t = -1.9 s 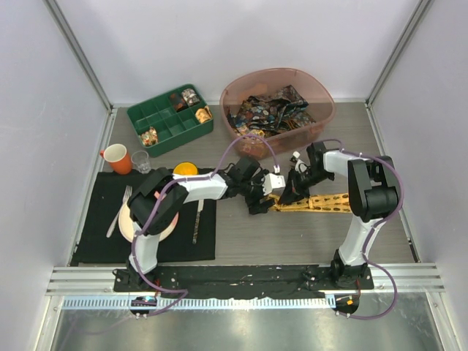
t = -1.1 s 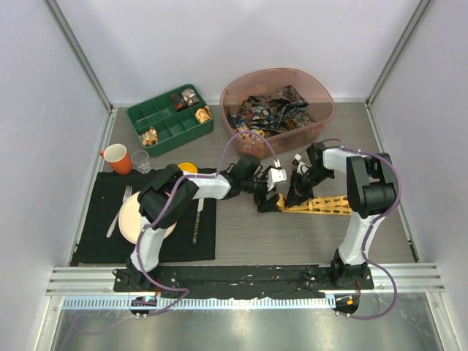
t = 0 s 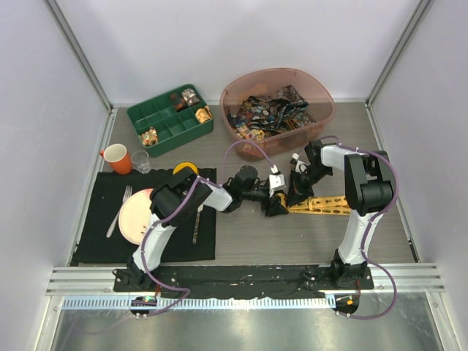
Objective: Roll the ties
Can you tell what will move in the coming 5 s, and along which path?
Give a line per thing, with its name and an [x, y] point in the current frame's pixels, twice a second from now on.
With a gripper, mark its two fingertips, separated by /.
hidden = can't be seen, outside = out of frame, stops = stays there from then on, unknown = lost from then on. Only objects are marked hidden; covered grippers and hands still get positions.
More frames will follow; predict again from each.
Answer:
robot's left gripper: [287, 198]/[289, 213] [285, 200]/[287, 213] [285, 201]/[287, 211] [283, 199]/[285, 210] [278, 199]/[279, 209] stops
robot's right gripper: [286, 207]/[286, 207] [286, 207]/[286, 207] [286, 207]/[286, 207] [284, 205]/[287, 206] [287, 190]/[292, 193] [279, 194]/[283, 198] [278, 196]/[280, 198] [277, 196]/[281, 199] [277, 197]/[278, 198] [280, 199]/[280, 199] [286, 201]/[286, 201]

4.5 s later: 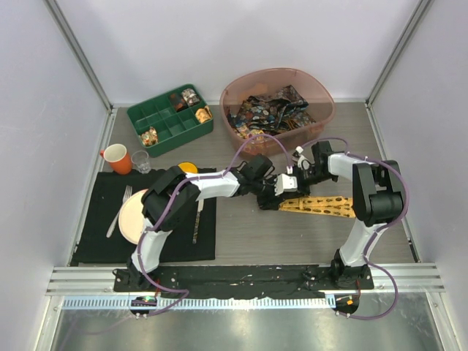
yellow patterned tie: [321, 205] [322, 205] [323, 207] [313, 203] [308, 201] stops
robot's right gripper: [280, 199]/[280, 199] [286, 201]/[286, 201] [293, 204]/[293, 204] [283, 203]/[283, 203] [276, 202]/[276, 202] [275, 197]/[278, 197] [287, 204]/[290, 205] [288, 204]/[290, 205] [277, 187]/[285, 193] [271, 197]/[275, 201] [277, 201]/[277, 201]

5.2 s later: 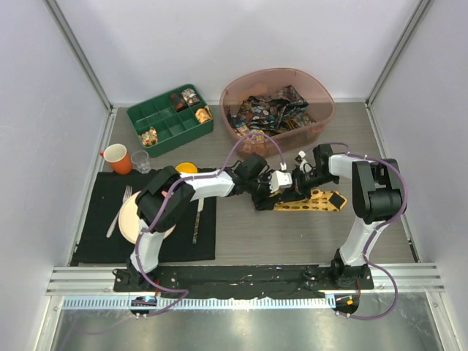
robot's left gripper: [270, 193]/[273, 208] [278, 193]/[281, 211] [281, 197]/[282, 208] [279, 197]/[280, 207] [279, 197]/[280, 207] [278, 197]/[280, 207] [278, 197]/[280, 207] [278, 197]/[280, 207] [278, 197]/[280, 207] [276, 196]/[278, 206] [275, 193]/[278, 206]
robot's right gripper: [280, 202]/[280, 202] [285, 203]/[285, 203] [285, 203]/[286, 204] [310, 187]/[316, 190] [316, 192]/[323, 195] [321, 194]/[321, 194] [325, 203]/[325, 203] [320, 186]/[326, 188] [283, 193]/[288, 197] [279, 196]/[280, 197] [282, 196]/[282, 196]

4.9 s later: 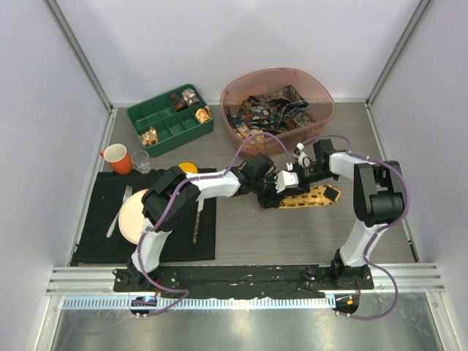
yellow patterned tie: [307, 197] [304, 200] [299, 202] [287, 203] stops
robot's left gripper: [276, 195]/[278, 206] [275, 191]/[279, 206] [281, 192]/[284, 206] [261, 200]/[263, 210] [260, 199]/[262, 209] [260, 199]/[262, 209] [258, 196]/[261, 214] [267, 193]/[268, 211] [274, 199]/[271, 216] [269, 201]/[268, 213] [268, 201]/[268, 211]
robot's right gripper: [279, 196]/[279, 196] [288, 198]/[288, 198] [288, 198]/[288, 198] [268, 201]/[269, 201] [268, 193]/[275, 196] [267, 203]/[267, 203] [275, 206]/[275, 206] [279, 209]/[279, 209] [278, 209]/[278, 209] [277, 205]/[280, 206] [276, 198]/[283, 201]

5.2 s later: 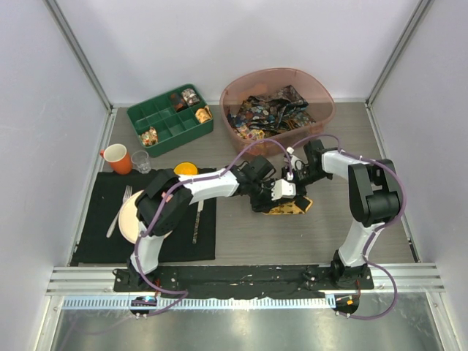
robot's left gripper: [268, 201]/[268, 212] [268, 196]/[269, 216] [274, 194]/[277, 213] [276, 198]/[277, 210] [272, 196]/[274, 208] [271, 196]/[273, 208] [274, 193]/[277, 210] [282, 192]/[284, 210] [284, 192]/[286, 209] [283, 198]/[284, 208] [282, 197]/[283, 207]
robot's right gripper: [275, 201]/[279, 203] [283, 203]/[283, 203] [285, 205]/[285, 205] [282, 204]/[282, 204] [283, 193]/[290, 195] [279, 198]/[279, 198] [284, 201]/[284, 201] [290, 203]/[290, 203] [290, 203]/[290, 203] [290, 200]/[294, 201] [296, 188]/[307, 196]

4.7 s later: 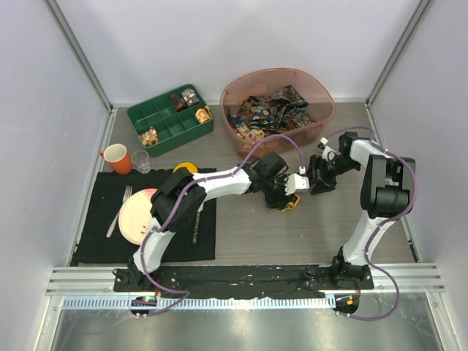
yellow patterned tie: [287, 200] [286, 200] [285, 200] [285, 200] [285, 200] [283, 200] [282, 198] [281, 196] [282, 190] [280, 179] [268, 173]
robot's left gripper: [282, 198]/[283, 208] [282, 197]/[282, 207] [281, 197]/[282, 207] [282, 197]/[282, 207] [281, 197]/[282, 207] [272, 189]/[275, 211] [276, 189]/[278, 211] [280, 196]/[282, 208] [258, 178]/[265, 200] [225, 149]/[243, 158] [244, 171]/[254, 161]
robot's right gripper: [300, 189]/[310, 193] [289, 185]/[298, 195] [286, 191]/[292, 200] [287, 195]/[292, 202] [288, 197]/[288, 197] [289, 198]/[289, 198] [287, 196]/[287, 196] [286, 193]/[286, 193] [290, 188]/[290, 188] [289, 177]/[289, 177] [276, 172]/[276, 172]

